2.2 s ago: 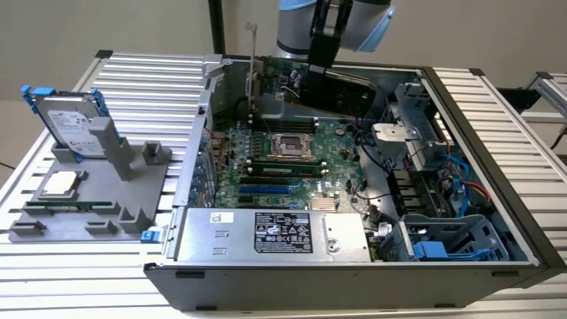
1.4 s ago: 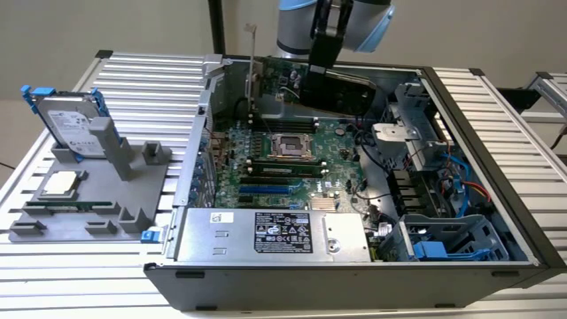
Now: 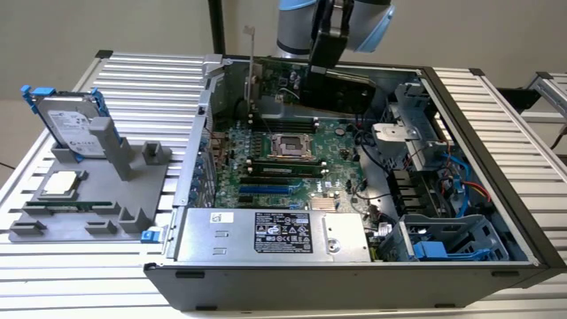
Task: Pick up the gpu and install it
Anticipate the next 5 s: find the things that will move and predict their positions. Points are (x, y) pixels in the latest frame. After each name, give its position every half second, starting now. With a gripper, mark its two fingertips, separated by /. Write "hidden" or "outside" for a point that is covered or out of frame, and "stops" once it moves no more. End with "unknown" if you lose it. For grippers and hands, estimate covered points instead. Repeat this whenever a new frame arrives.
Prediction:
graphics card: (312, 84) (311, 84) (311, 84) (311, 84) (311, 85) (311, 87) (311, 90) (311, 93) (311, 96) stops
robot gripper: (318, 77)/(315, 72) (319, 77)/(316, 72) (319, 77)/(316, 72) (320, 77)/(316, 72) (320, 78)/(316, 72) (319, 80)/(316, 74) (319, 83)/(316, 78) (319, 86)/(316, 81) (318, 89)/(316, 84) stops

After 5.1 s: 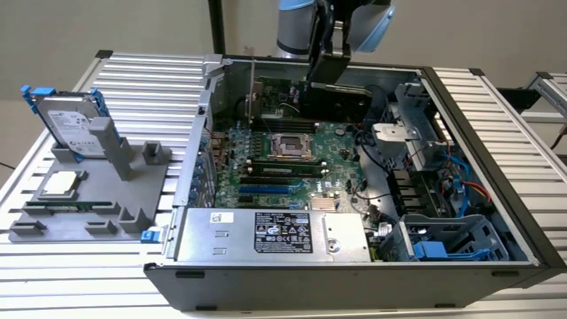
graphics card: (311, 98) (311, 100) (310, 103) (310, 105) (309, 107) (309, 109) (309, 111) (309, 111) (309, 111) (310, 114) (309, 118)
robot gripper: (318, 92)/(315, 87) (318, 94)/(315, 89) (317, 97)/(315, 91) (317, 99)/(314, 94) (316, 101)/(314, 96) (316, 104)/(314, 98) (316, 106)/(314, 100) (316, 106)/(314, 101) (316, 106)/(314, 101) (317, 109)/(314, 104) (316, 113)/(313, 108)

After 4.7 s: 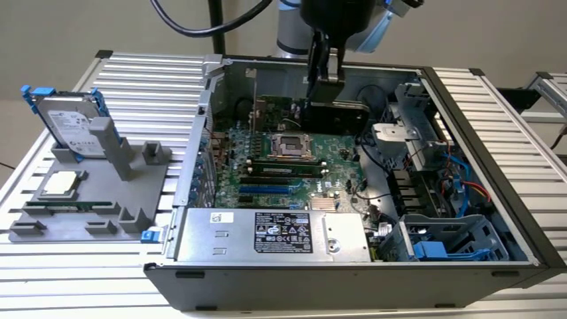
graphics card: (310, 115) (308, 120) (305, 124) (302, 127) (299, 131) (296, 134) (294, 136) (294, 136) (293, 137) (292, 140) (290, 142)
robot gripper: (317, 110)/(315, 105) (314, 115)/(312, 110) (312, 120)/(310, 115) (309, 124)/(307, 119) (306, 128)/(304, 123) (304, 132)/(302, 127) (302, 136)/(300, 130) (302, 136)/(300, 130) (301, 137)/(300, 131) (300, 139)/(299, 134) (298, 142)/(297, 137)

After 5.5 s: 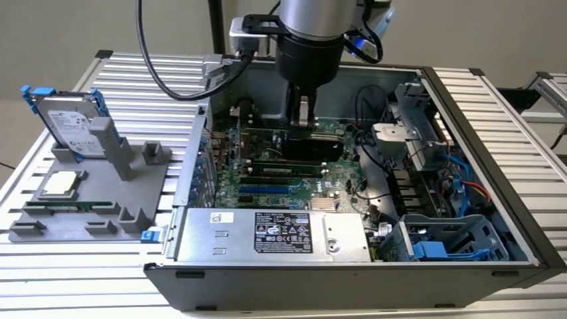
graphics card: (288, 144) (284, 147) (281, 150) (278, 153) (274, 155) (270, 158) (267, 161) (265, 163) (265, 166) (264, 169) (263, 170)
robot gripper: (297, 144)/(296, 139) (293, 147)/(292, 142) (290, 150)/(289, 145) (286, 153)/(286, 148) (283, 156)/(282, 151) (279, 159)/(279, 154) (275, 162)/(275, 157) (274, 166)/(274, 160) (274, 169)/(274, 163) (273, 171)/(273, 166) (272, 173)/(272, 168)

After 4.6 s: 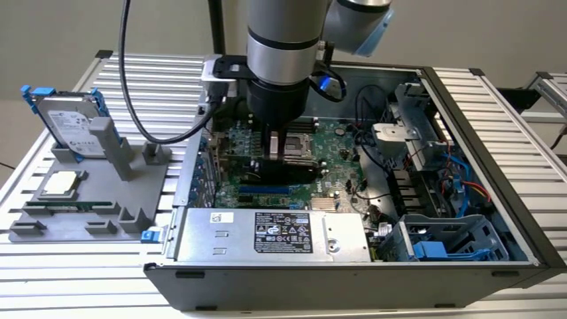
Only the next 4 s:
robot gripper: (273, 172)/(273, 167) (271, 173)/(271, 168) (269, 175)/(269, 169) (268, 176)/(268, 171) (266, 178)/(266, 172) stops

